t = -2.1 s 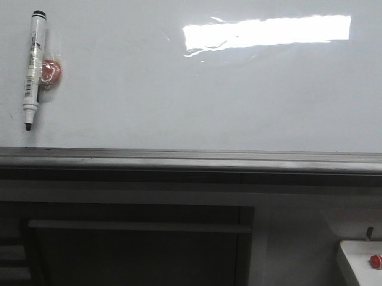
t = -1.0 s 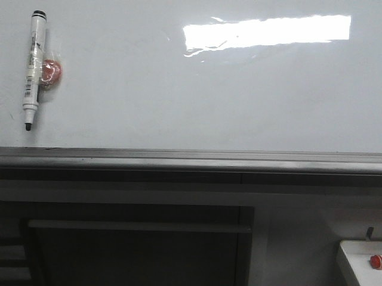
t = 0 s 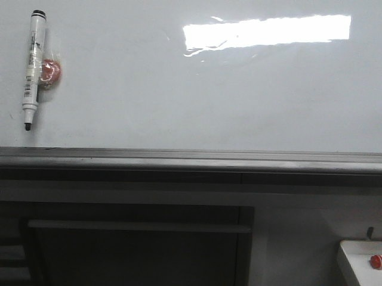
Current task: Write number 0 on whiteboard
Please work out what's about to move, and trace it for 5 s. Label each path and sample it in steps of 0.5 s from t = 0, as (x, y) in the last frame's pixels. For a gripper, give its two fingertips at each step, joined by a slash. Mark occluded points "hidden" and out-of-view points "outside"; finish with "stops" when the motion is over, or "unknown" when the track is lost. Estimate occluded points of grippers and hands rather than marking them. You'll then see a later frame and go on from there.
white marker with taped red magnet: (35, 70) (35, 70) (35, 70) (35, 70) (40, 69) (64, 62) (88, 56) (135, 49) (146, 47) (149, 47) (151, 48)
left gripper: outside outside outside outside outside outside (97, 94)/(84, 87) (125, 101)/(111, 79) (136, 100)/(121, 73) (134, 88)/(112, 50) (130, 75)/(100, 22)
right gripper: outside outside outside outside outside outside outside (367, 7)/(379, 0) (193, 21)/(214, 17) (148, 21)/(173, 18) (148, 17)/(173, 14)

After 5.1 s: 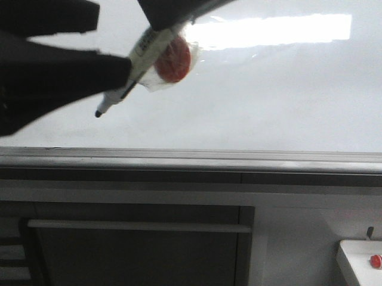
white marker with taped red magnet: (151, 48) (151, 53) (149, 54) (137, 46) (125, 49) (128, 54) (130, 59) (130, 55) (122, 23) (122, 23) (122, 14)
left gripper: (130, 73)/(98, 17) outside outside outside outside outside outside outside outside outside (128, 76)/(107, 55)
right gripper: (147, 16)/(173, 13) (147, 25)/(170, 23) (145, 30)/(166, 29) (133, 22)/(153, 21) (120, 25)/(140, 25) (122, 31)/(143, 30) (124, 36)/(145, 35) (125, 33)/(146, 31) (119, 1)/(141, 0) (119, 0)/(143, 0) outside

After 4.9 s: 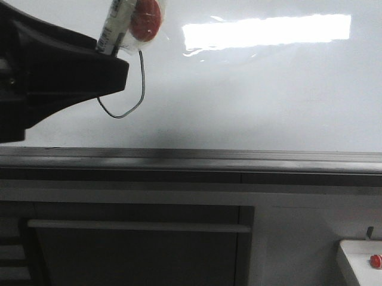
white marker with taped red magnet: (122, 14) (124, 15) (79, 23) (37, 54) (27, 71) stops
left gripper: (127, 76)/(106, 55) (129, 75)/(110, 58) (91, 71)/(69, 48) (52, 90)/(40, 55) (42, 106)/(38, 70) (41, 100)/(31, 67) outside outside outside outside outside

